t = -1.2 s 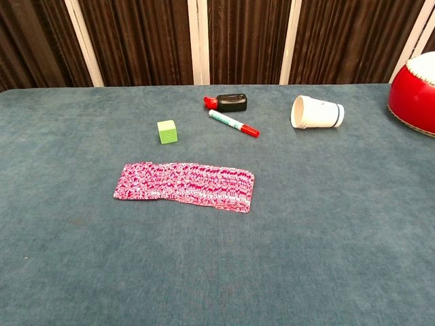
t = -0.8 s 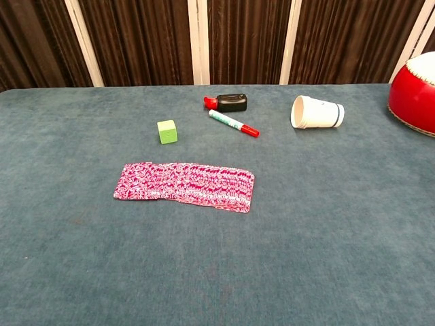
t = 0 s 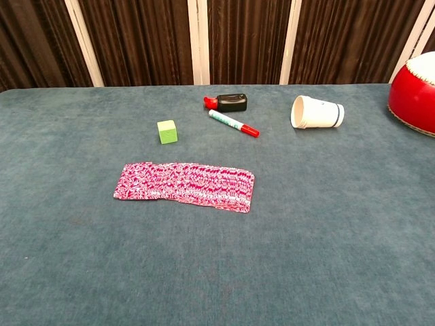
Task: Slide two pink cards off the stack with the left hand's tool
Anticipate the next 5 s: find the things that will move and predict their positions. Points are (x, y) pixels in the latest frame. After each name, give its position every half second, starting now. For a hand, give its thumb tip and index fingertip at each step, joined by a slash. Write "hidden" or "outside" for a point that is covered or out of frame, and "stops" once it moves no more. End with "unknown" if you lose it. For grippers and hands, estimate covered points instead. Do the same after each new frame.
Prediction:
pink patterned card: (133, 181) (133, 181) (133, 181) (133, 181) (133, 181) (131, 180) (117, 179) (62, 183) (31, 186) stops
robot hand with orange fingertip: outside outside (15, 157)/(65, 136) (65, 173)/(105, 155) (89, 186)/(126, 169) (94, 193)/(131, 175) (81, 198)/(118, 178) (27, 202)/(63, 182) (0, 184)/(42, 162) (33, 176)/(76, 156) (81, 187)/(120, 171)

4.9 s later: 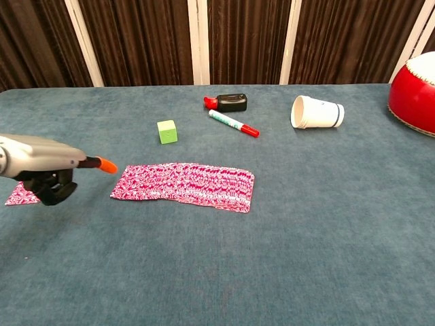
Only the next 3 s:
pink patterned card: (132, 182) (137, 181) (126, 176) (110, 161) (103, 151) stops
robot hand with orange fingertip: (76, 185)/(116, 170) (103, 194)/(139, 177) (86, 191)/(123, 172) (73, 174)/(106, 158) (74, 158)/(103, 145) (67, 143)/(102, 126) (42, 134)/(86, 107)

